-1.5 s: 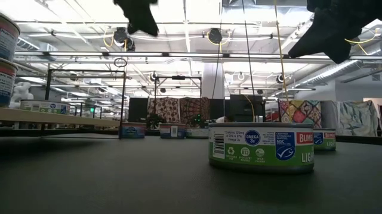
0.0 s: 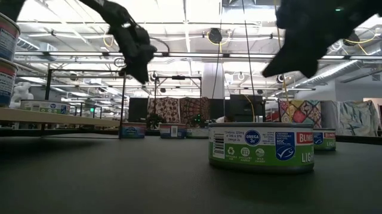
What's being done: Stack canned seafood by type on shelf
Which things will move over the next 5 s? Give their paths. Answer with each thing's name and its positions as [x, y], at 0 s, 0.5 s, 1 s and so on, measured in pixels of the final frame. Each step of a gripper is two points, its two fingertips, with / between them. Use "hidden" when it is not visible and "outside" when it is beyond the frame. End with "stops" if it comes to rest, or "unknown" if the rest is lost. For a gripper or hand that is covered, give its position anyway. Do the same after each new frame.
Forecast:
left gripper: [144, 84]/[148, 82] [128, 65]/[131, 62] [111, 45]/[114, 43] [97, 31]/[100, 29] [97, 31]/[100, 29] [97, 31]/[100, 29] [97, 32]/[100, 29] [97, 32]/[100, 29] [100, 27]/[103, 25] [76, 24]/[91, 29] [145, 109]/[152, 102]
right gripper: [262, 73]/[265, 77] [229, 88]/[232, 91] [197, 102]/[199, 105] [171, 114]/[174, 116] [184, 118]/[190, 123] [180, 122]/[187, 126] [183, 124]/[187, 127] [183, 125]/[187, 127] [178, 123]/[181, 125] stops

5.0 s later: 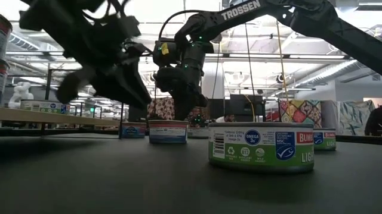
pink and blue salmon can: [168, 132] [169, 132] [169, 132] [169, 132] [171, 128] [168, 130] [173, 132] [173, 132] [174, 132] [173, 127] [172, 115]
left gripper: [145, 109]/[152, 102] [148, 115]/[154, 108] [151, 120]/[156, 114] [155, 125]/[159, 121] [155, 125]/[159, 120] [153, 124]/[158, 118] [162, 107]/[166, 103] [164, 113]/[168, 109] [167, 127]/[173, 119] [168, 126]/[174, 118] [166, 111]/[170, 106]
right gripper: [177, 122]/[180, 124] [177, 122]/[180, 124] [177, 122]/[180, 124] [177, 122]/[180, 124] [192, 112]/[195, 113] [218, 109]/[221, 111] [248, 98]/[251, 101] [252, 90]/[255, 93] stops

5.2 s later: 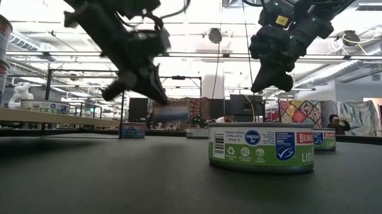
pink and blue salmon can: [171, 110] [133, 102] [94, 95] [68, 91] [61, 91] [57, 91] [58, 95] [62, 99] [66, 102] stops
left gripper: [165, 105]/[169, 102] [120, 95]/[125, 91] [75, 85]/[80, 81] [45, 78]/[50, 74] [36, 78]/[41, 74] [31, 77]/[37, 73] [35, 81]/[41, 77] [45, 76]/[53, 73] [56, 64]/[67, 64] [98, 64]/[103, 62] [97, 76]/[101, 73]

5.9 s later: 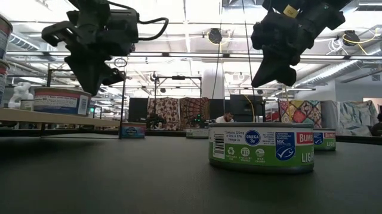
pink and blue salmon can: [62, 102] [36, 99] [24, 97] [11, 96] [11, 96] [11, 96] [3, 95] hidden hidden hidden hidden
left gripper: [93, 96]/[96, 93] [69, 93]/[72, 91] [60, 88]/[64, 86] [51, 83]/[56, 82] [59, 68]/[68, 73] [50, 92]/[60, 95] [25, 97]/[35, 100] outside outside outside outside
right gripper: [251, 84]/[254, 87] [251, 84]/[254, 87] [251, 84]/[254, 87] [250, 84]/[253, 87] [247, 80]/[250, 84] [246, 80]/[249, 83] [246, 80]/[249, 83] [246, 80]/[249, 83] [245, 80]/[248, 84] [245, 81]/[248, 84] [239, 84]/[242, 87]

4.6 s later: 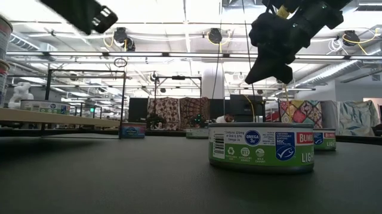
left gripper: outside [155, 54]/[157, 52] [146, 80]/[148, 78] [136, 91]/[143, 90] [132, 85]/[144, 87] [135, 92]/[149, 96] [138, 93]/[151, 100] [143, 102]/[151, 107] [148, 111]/[152, 114] [149, 117]/[151, 119] [145, 119]/[147, 121]
right gripper: [245, 81]/[248, 84] [239, 85]/[242, 88] [240, 88]/[243, 91] [238, 86]/[241, 89] [232, 79]/[235, 83] [223, 77]/[226, 81] [218, 86]/[221, 89] [220, 83]/[223, 86] [222, 81]/[225, 84] stops

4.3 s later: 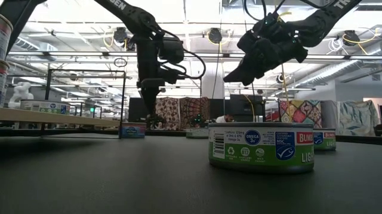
pink and blue salmon can: [132, 130] [132, 130] [132, 130] [132, 130] [132, 130] [130, 130] [128, 130] [128, 130] [129, 130] [134, 130] [141, 128]
left gripper: [150, 116]/[152, 118] [146, 118]/[148, 120] [142, 120]/[144, 122] [139, 124]/[141, 127] [138, 125]/[140, 128] [137, 126]/[139, 129] [135, 126]/[137, 130] [136, 126]/[137, 130] [136, 126]/[138, 129] [137, 125]/[139, 127] [142, 122]/[143, 125]
right gripper: [223, 79]/[226, 82] [223, 79]/[226, 82] [224, 78]/[226, 81] [224, 78]/[226, 81] [224, 79]/[227, 82] [224, 79]/[227, 82] [224, 78]/[226, 81] [224, 78]/[226, 81] [223, 77]/[226, 80] [220, 71]/[223, 74] [218, 69]/[221, 71]

